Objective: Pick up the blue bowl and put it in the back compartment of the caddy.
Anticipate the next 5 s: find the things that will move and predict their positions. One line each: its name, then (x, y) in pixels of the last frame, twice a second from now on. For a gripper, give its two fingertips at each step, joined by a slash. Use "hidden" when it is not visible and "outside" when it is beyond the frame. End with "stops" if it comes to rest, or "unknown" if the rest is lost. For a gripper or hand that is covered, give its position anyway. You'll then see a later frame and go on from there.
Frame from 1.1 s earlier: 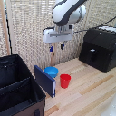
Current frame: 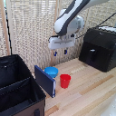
blue bowl: (51, 72) (51, 72) (51, 72) (51, 72) (52, 72) (52, 70) (50, 61) (48, 49) (46, 37) (35, 29) (20, 35)
gripper: (65, 54)/(56, 55) (64, 61)/(56, 63) (63, 67)/(55, 68) (63, 71)/(55, 73) (61, 72)/(57, 73) (59, 71)/(58, 71) (59, 62)/(59, 62) (59, 49)/(58, 49) (54, 37)/(53, 37) (44, 28)/(44, 28) (30, 36)/(30, 36)

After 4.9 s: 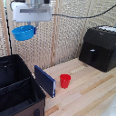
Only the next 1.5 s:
blue bowl: (23, 33) (8, 45) (4, 64) (8, 88)
gripper: (33, 34)/(33, 34) (18, 45)/(18, 45) (12, 59)/(12, 59) (15, 47)/(6, 47)

